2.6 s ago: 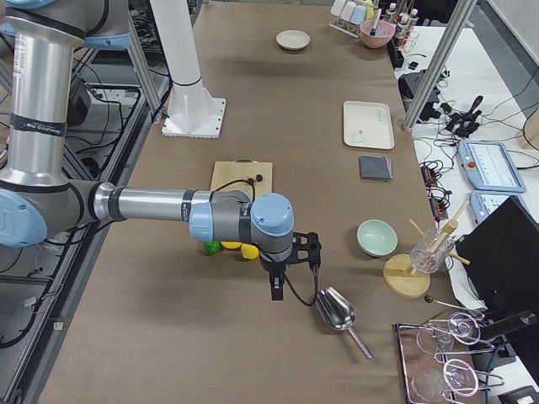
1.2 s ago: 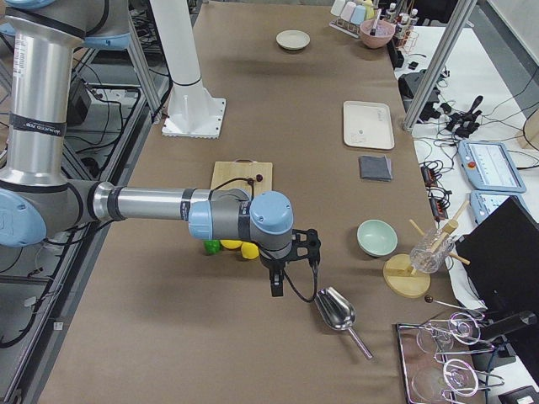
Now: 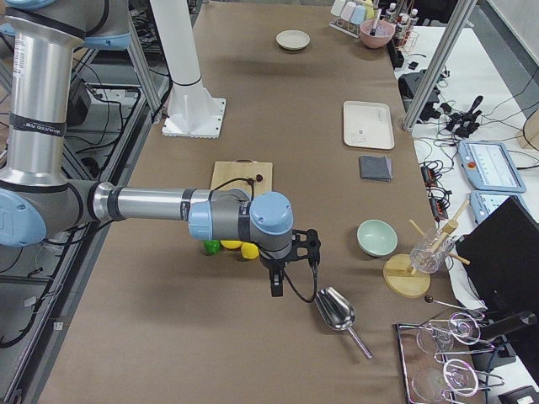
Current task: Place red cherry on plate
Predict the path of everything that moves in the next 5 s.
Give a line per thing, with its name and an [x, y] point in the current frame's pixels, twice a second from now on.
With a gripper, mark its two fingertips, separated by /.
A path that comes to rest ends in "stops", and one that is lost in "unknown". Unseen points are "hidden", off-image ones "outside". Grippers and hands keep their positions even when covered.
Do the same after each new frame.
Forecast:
robot's left gripper: outside outside outside outside outside [295, 11]/[294, 17] [293, 22]/[292, 27] [292, 26]/[290, 32] [290, 29]/[288, 34] [288, 34]/[288, 36] [288, 34]/[288, 35]
robot's right gripper: [277, 259]/[278, 290] [277, 259]/[278, 290] [277, 259]/[278, 289] [278, 257]/[280, 287] [279, 253]/[281, 284] [279, 252]/[281, 282] [279, 251]/[281, 282] [280, 251]/[282, 281] [280, 251]/[283, 281] stops

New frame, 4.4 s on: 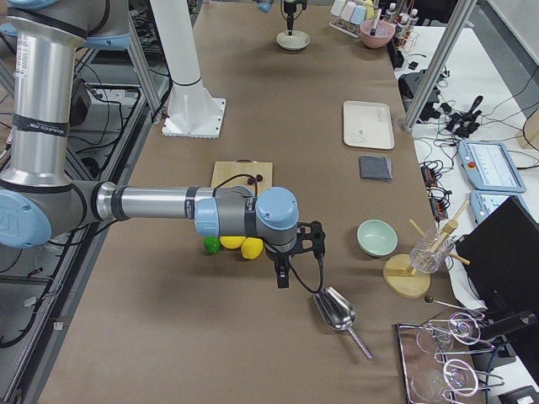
cream round plate: [293, 40] [299, 35] [305, 30] [312, 31] [319, 49] [315, 78] [309, 102] [300, 108] [291, 115] stops
robot's left gripper: [289, 33]/[288, 36] [288, 35]/[288, 35] [297, 26]/[297, 26] [309, 22]/[309, 22] [314, 42]/[314, 43] [313, 71]/[313, 71] [299, 96]/[300, 96] [288, 104]/[289, 104] [284, 103]/[284, 104] [283, 92]/[288, 96] [295, 80]/[301, 85]
robot's right gripper: [281, 250]/[283, 281] [283, 249]/[285, 279] [284, 247]/[288, 277] [288, 241]/[293, 270] [309, 213]/[315, 239] [319, 185]/[325, 207] [314, 165]/[318, 187] [307, 160]/[310, 181] [302, 158]/[306, 178] [292, 158]/[295, 177] [269, 165]/[272, 183]

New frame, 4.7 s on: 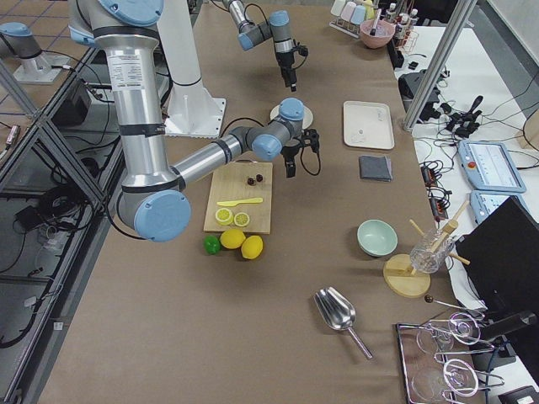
pair of dark red cherries: [255, 179] [255, 179] [255, 179] [255, 179] [256, 179] [258, 177] [266, 155] [274, 133] [286, 121] stops
robot's left gripper: [287, 87]/[293, 91] [296, 79]/[302, 84] [297, 80]/[302, 84] [296, 80]/[302, 84] [296, 80]/[301, 85] [296, 80]/[301, 85] [297, 80]/[302, 84] [309, 68]/[310, 75] [322, 50]/[320, 58] [325, 42]/[321, 51] [324, 42]/[321, 51]
robot's right gripper: [285, 159]/[288, 177] [265, 167]/[268, 185] [260, 167]/[263, 184] [258, 172]/[261, 184] [259, 172]/[261, 184] [263, 172]/[264, 178] [270, 153]/[271, 159] [278, 127]/[279, 132] [290, 116]/[291, 121] stops

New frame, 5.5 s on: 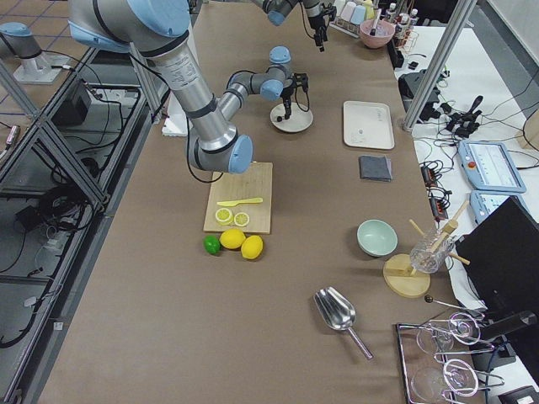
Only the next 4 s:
robot's left gripper: [324, 42]/[321, 51] [323, 36]/[320, 46] [324, 11]/[320, 22] outside/[315, 5] outside/[307, 1] outside outside stops
robot's right gripper: [288, 106]/[289, 115] [298, 99]/[299, 112] [308, 125]/[313, 138] [313, 172]/[323, 191] [301, 233]/[310, 259] [289, 259]/[294, 288] [290, 259]/[294, 289] stops

